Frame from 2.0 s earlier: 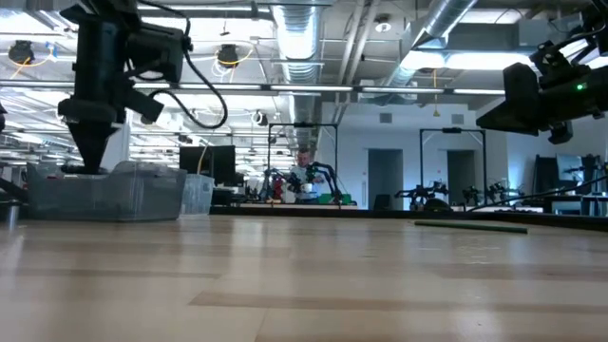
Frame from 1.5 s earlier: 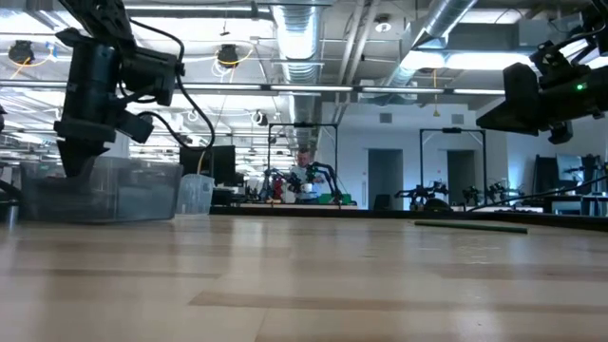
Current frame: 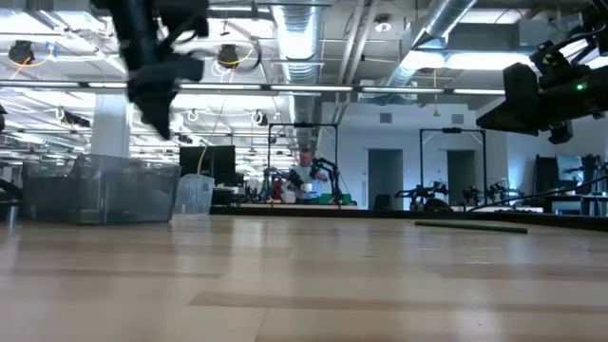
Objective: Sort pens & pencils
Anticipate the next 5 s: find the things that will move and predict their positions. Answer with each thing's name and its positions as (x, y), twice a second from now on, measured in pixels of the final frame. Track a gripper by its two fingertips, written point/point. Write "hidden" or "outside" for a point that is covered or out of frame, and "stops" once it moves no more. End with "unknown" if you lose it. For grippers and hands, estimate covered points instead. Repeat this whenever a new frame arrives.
robot's left gripper: (163, 142)/(165, 142) (255, 88)/(256, 85) (299, 114)/(302, 114) (316, 130)/(321, 131) (318, 128)/(322, 129) (315, 132)/(319, 133) (315, 132)/(319, 133) (315, 133)/(318, 135) (310, 140)/(313, 142) stops
robot's right gripper: (476, 123)/(480, 126) (475, 122)/(480, 125) (468, 112)/(471, 116) (484, 101)/(486, 107) (485, 109)/(487, 115) (486, 121)/(490, 130) (495, 148)/(505, 157) (503, 197)/(514, 199) (504, 221)/(513, 220) (516, 241)/(520, 239) (512, 239)/(514, 238)

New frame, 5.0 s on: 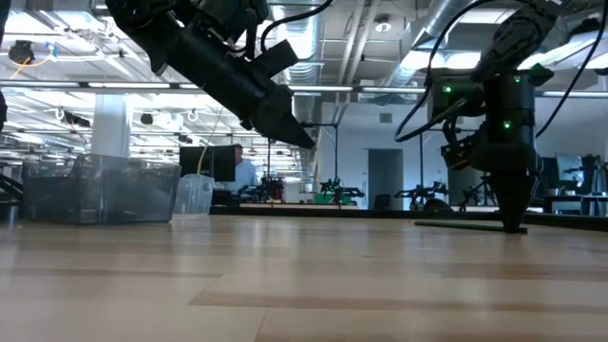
green pencil: (470, 227) (465, 227) (440, 211) (416, 194) (391, 176) (377, 162) (369, 152) (364, 145) (357, 136) (348, 121) (346, 115)
robot's left gripper: (309, 143)/(312, 145) (310, 144)/(313, 145) (310, 144)/(313, 146) (309, 152)/(311, 153) (309, 153)/(305, 161) (313, 143)/(308, 153) (321, 132)/(316, 143) (318, 124)/(311, 146) (324, 115)/(311, 145) (326, 97)/(315, 128) (327, 96)/(316, 121)
robot's right gripper: (512, 239)/(514, 238) (509, 238)/(509, 238) (485, 224)/(485, 224) (452, 205)/(453, 205) (425, 188)/(426, 190) (405, 175)/(406, 178) (396, 165)/(397, 168) (392, 161)/(393, 165) (380, 150)/(381, 154) (371, 138)/(372, 142) (368, 127)/(370, 132)

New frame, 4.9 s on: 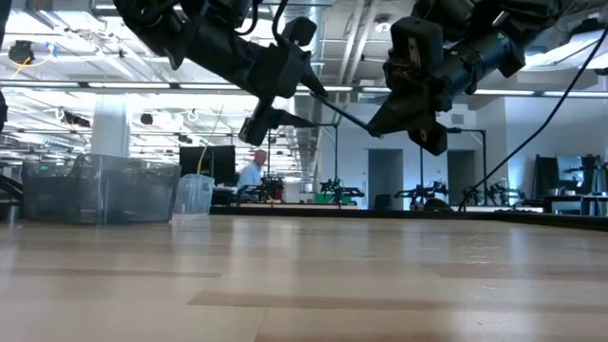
green pencil: (346, 116) (346, 112) (343, 112) (340, 112) (339, 113) (339, 113) (337, 111) (334, 108) (320, 106) (274, 101) (218, 116)
robot's left gripper: (327, 96)/(315, 123) (326, 95)/(316, 117) (324, 99)/(317, 114) (323, 99)/(319, 107) (323, 101)/(321, 105) (321, 105)/(320, 107) (318, 106)/(317, 107) (314, 105)/(314, 106) (302, 105)/(302, 106) (259, 104)/(259, 105) (189, 120)/(189, 121)
robot's right gripper: (368, 127)/(370, 132) (367, 122)/(368, 127) (366, 118)/(367, 124) (364, 121)/(365, 126) (364, 121)/(366, 126) (364, 121)/(365, 126) (362, 116)/(364, 126) (352, 83)/(356, 115) (354, 87)/(358, 120) (373, 118)/(377, 145) (373, 120)/(376, 145)

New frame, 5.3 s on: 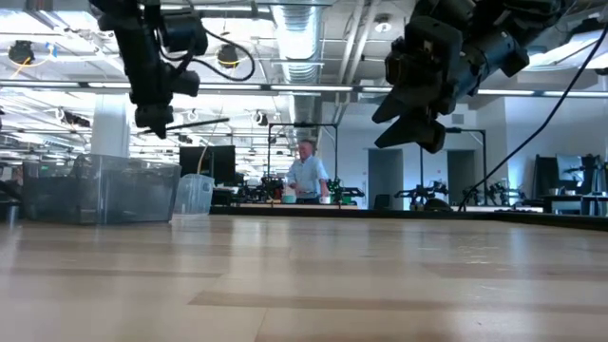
green pencil: (184, 125) (167, 138) (168, 158) hidden hidden hidden hidden hidden hidden hidden hidden
robot's left gripper: (164, 136)/(164, 136) (145, 146)/(145, 146) (150, 171)/(150, 172) (135, 195)/(135, 196) (135, 194)/(135, 196) (134, 189)/(133, 191) (135, 185)/(134, 187) (140, 192)/(139, 195) (163, 163)/(163, 167) (203, 96)/(203, 94) (201, 79)/(196, 75)
robot's right gripper: (374, 119)/(376, 145) (378, 116)/(378, 142) (377, 116)/(378, 142) (379, 115)/(379, 141) (379, 115)/(379, 141) (379, 115)/(379, 141) (379, 115)/(379, 141) (379, 115)/(379, 141) (374, 108)/(374, 135) (415, 60)/(412, 96) (523, 53)/(533, 104)

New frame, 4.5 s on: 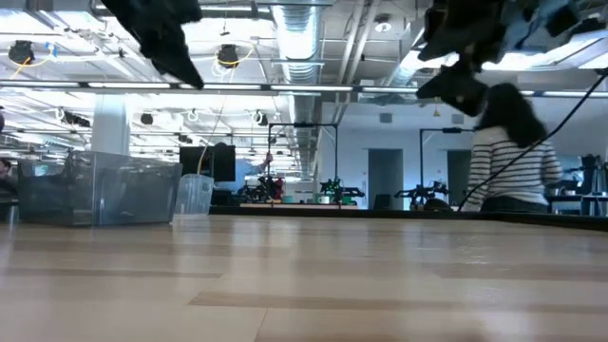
black pen: hidden hidden hidden hidden hidden hidden hidden hidden hidden (599, 241) (561, 216)
robot's left gripper: (203, 91)/(203, 89) (202, 80)/(197, 76) (213, 125)/(206, 123) (228, 146)/(220, 146) (235, 141)/(227, 141) (234, 141)/(227, 141) (235, 141)/(227, 141) (234, 141)/(226, 141) (234, 141)/(226, 141) (233, 142)/(225, 142) (222, 149)/(214, 148)
robot's right gripper: (420, 58)/(417, 95) (533, 46)/(545, 100) outside outside outside outside outside outside outside outside outside

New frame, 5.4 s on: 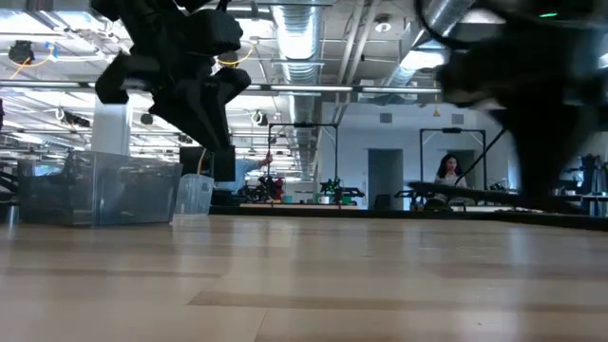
black pen: (496, 198) (360, 75) (358, 70) (356, 66) (345, 62) (333, 55) (327, 48) (323, 42) stops
robot's left gripper: (227, 148)/(218, 150) (237, 144)/(229, 147) (268, 97)/(263, 111) (286, 91)/(276, 109) (300, 49)/(291, 72) (307, 28)/(298, 50) (311, 31)/(302, 52) (317, 26)/(309, 48) (315, 32)/(309, 47) (314, 38)/(313, 41) (312, 40)/(311, 43)
robot's right gripper: (540, 207)/(544, 207) (379, 88)/(382, 93) (374, 68)/(376, 73) (372, 74)/(374, 79) (365, 82)/(368, 87) (343, 65)/(346, 71) (335, 49)/(338, 57) (331, 44)/(333, 51) stops

